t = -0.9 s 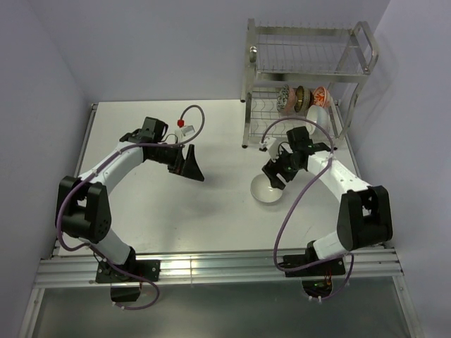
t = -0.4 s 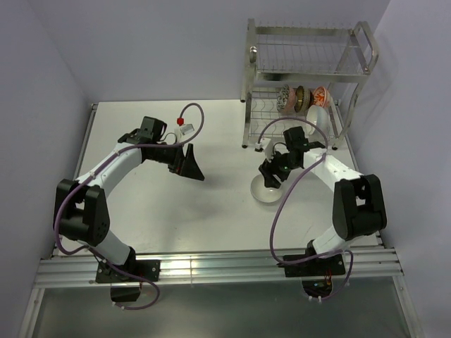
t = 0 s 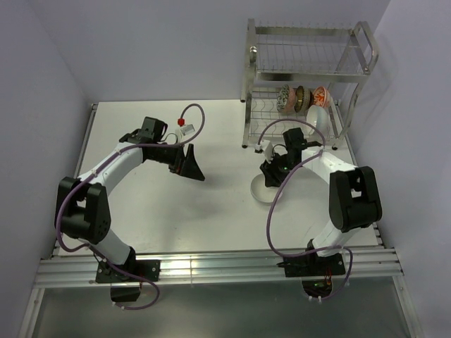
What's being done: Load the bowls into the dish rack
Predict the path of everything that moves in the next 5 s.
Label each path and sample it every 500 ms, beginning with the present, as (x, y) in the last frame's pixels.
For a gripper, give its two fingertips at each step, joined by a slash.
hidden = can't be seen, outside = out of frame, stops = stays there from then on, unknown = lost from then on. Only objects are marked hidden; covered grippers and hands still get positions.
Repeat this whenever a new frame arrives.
white bowl: (266, 189) (265, 190) (268, 180) (277, 152) (287, 129) hidden hidden hidden hidden (302, 118) (303, 117)
robot's left gripper: (196, 175)/(205, 178) (197, 176)/(205, 178) (197, 174)/(205, 177) (196, 168)/(206, 170) (196, 167)/(206, 169) (195, 167)/(206, 168) (195, 167)/(206, 169) (193, 167)/(205, 169) (192, 167)/(204, 169) (190, 167)/(203, 169) (188, 168)/(201, 170)
robot's right gripper: (266, 185)/(270, 178) (267, 182)/(268, 180) (269, 177)/(270, 177) (291, 142)/(292, 142) (307, 130)/(308, 131) (310, 129)/(310, 129) (311, 125)/(312, 126) (313, 123)/(313, 123) (314, 119)/(315, 119) (308, 115)/(308, 115) (311, 110)/(312, 110)

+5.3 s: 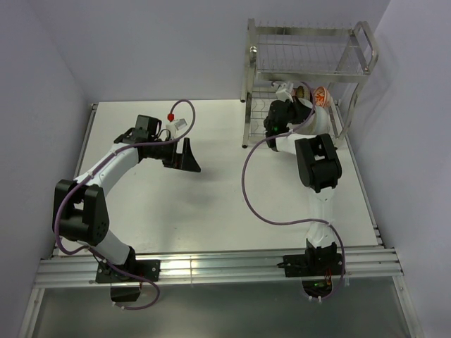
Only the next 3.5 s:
robot's right gripper: (313, 110)/(314, 110) (314, 112)/(314, 112) (314, 112)/(314, 112) (311, 113)/(312, 112) (302, 119)/(309, 116) (292, 118)/(306, 113) (289, 122)/(306, 117) (284, 131)/(305, 124)

